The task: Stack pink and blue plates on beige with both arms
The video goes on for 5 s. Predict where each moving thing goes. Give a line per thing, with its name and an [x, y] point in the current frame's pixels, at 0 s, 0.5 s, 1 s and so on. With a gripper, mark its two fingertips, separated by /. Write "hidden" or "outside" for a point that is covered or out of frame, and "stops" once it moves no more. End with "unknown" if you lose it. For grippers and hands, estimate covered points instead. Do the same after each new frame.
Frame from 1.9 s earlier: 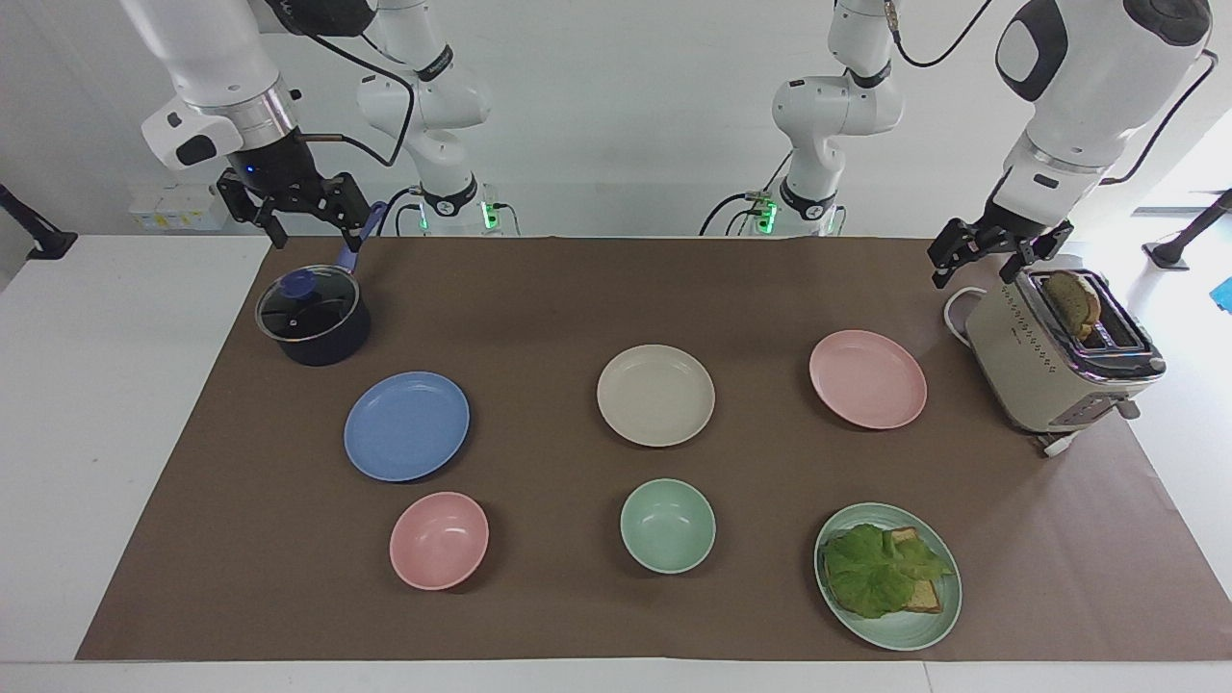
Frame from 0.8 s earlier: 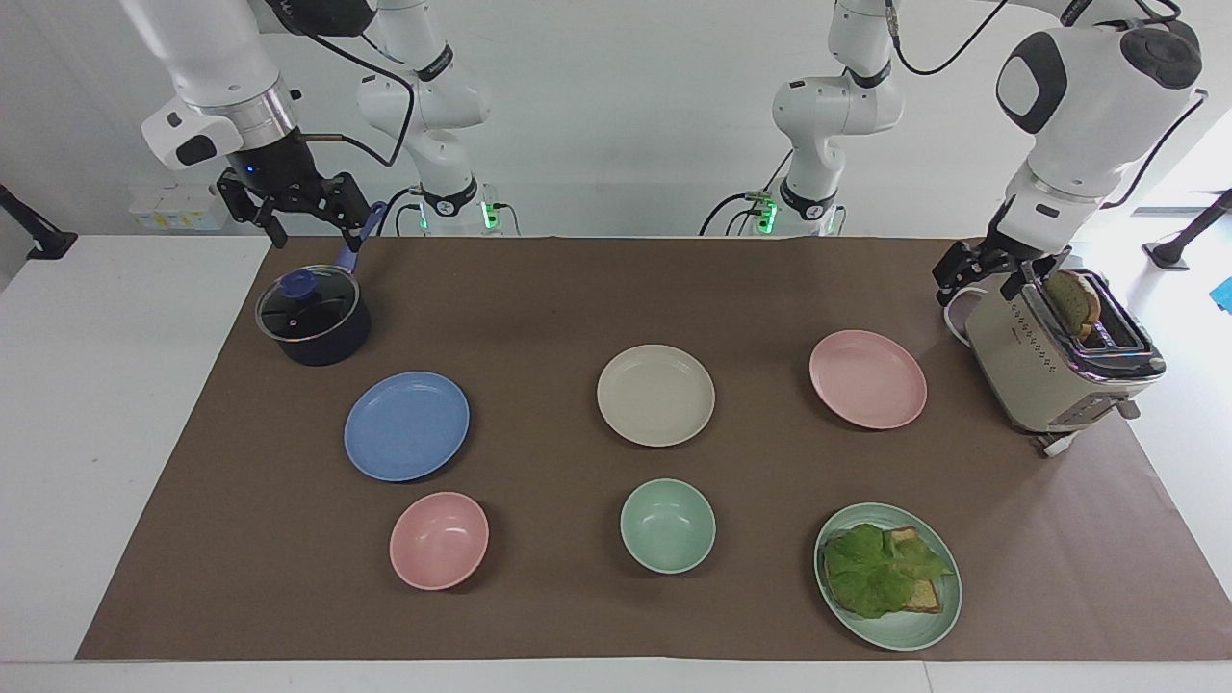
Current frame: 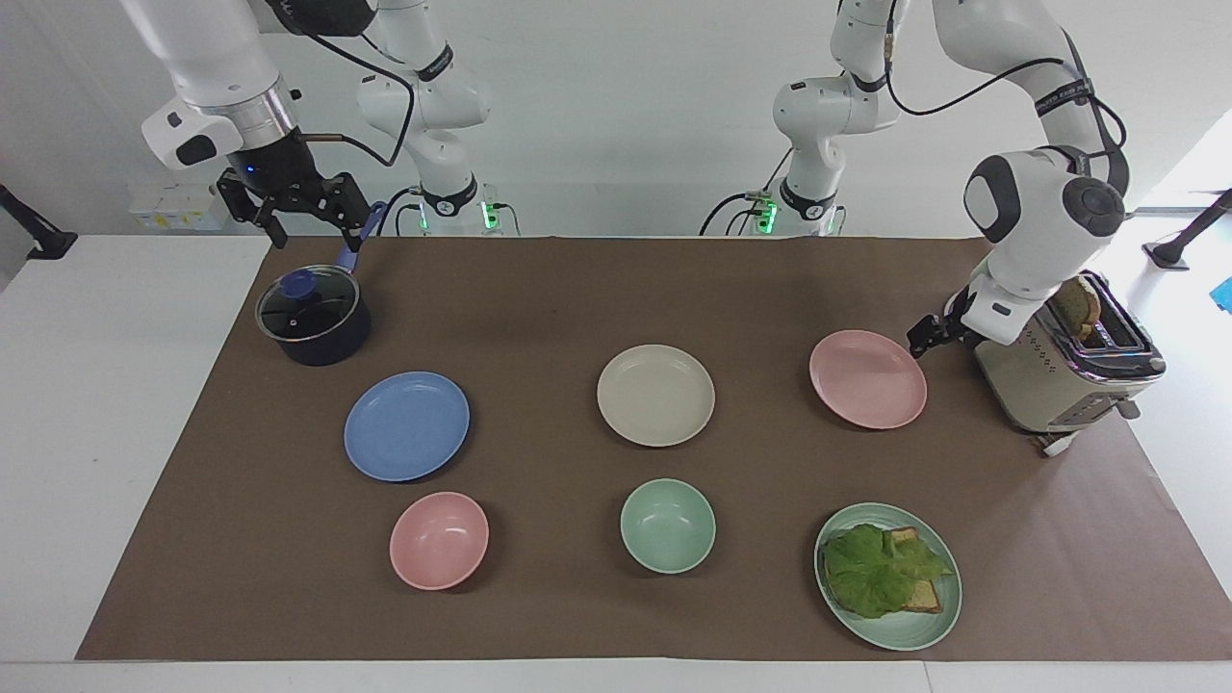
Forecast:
pink plate: [868, 379] [868, 379] [868, 379] [862, 377] [858, 364] [815, 351] [715, 354] [667, 364] [658, 387] stops
robot's left gripper: [917, 355]/[967, 346] [889, 371]/[934, 360] [888, 366]/[916, 358] [901, 362]/[907, 360] [909, 342]/[911, 342] [868, 334]/[870, 334] [767, 336]/[770, 336] [717, 349]/[720, 348] [705, 366]/[711, 365] [710, 375]/[752, 368] [845, 369]/[900, 362]
robot's right gripper: [284, 243]/[353, 246] [284, 243]/[353, 246] [284, 243]/[353, 246] [284, 243]/[353, 246] [284, 243]/[353, 246] [284, 243]/[353, 246] [281, 246]/[351, 249] [280, 247]/[350, 250] [281, 248]/[350, 251] [278, 258]/[347, 261] [269, 316]/[336, 315]

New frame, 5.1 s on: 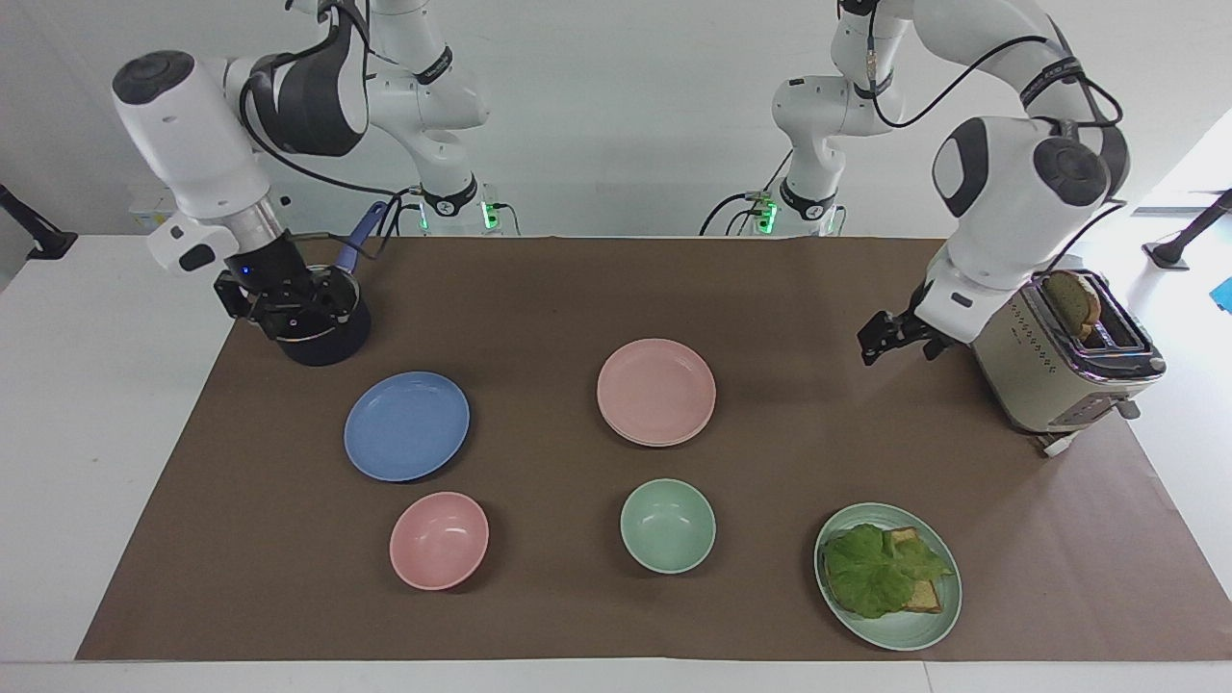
blue plate: [406, 425] [406, 425] [406, 425] [406, 426] [405, 427] [435, 395] [516, 381] [607, 383] [647, 382] stops
robot's left gripper: [869, 361]/[926, 355] [926, 298]/[991, 297] stops
robot's right gripper: [277, 335]/[342, 333] [300, 413]/[358, 411] [313, 423]/[365, 422] [329, 427]/[367, 426] [344, 428]/[347, 428] [362, 398]/[364, 398] [449, 382]/[451, 382] [553, 380]/[556, 379] [592, 372]/[595, 372] stops

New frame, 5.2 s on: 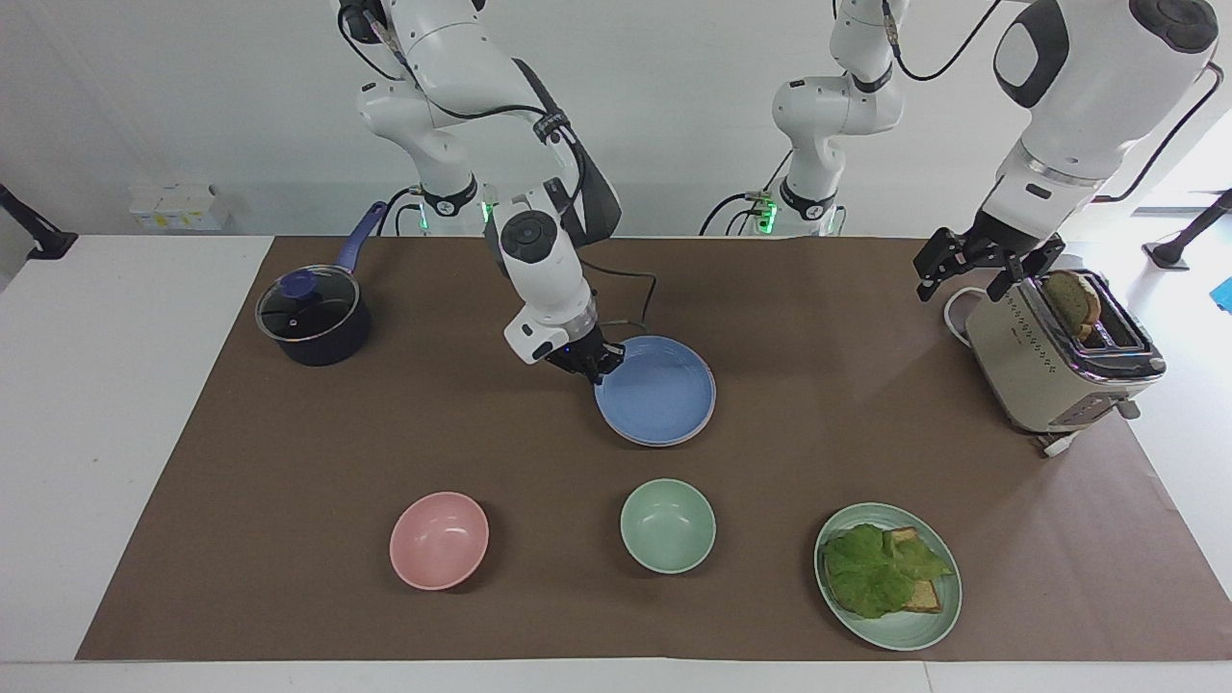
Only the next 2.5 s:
robot's right gripper: [595, 381]/[598, 381] [581, 382]/[615, 383] [458, 363]/[514, 373] [346, 300]/[406, 312] [285, 248]/[353, 259] [296, 251]/[365, 260]

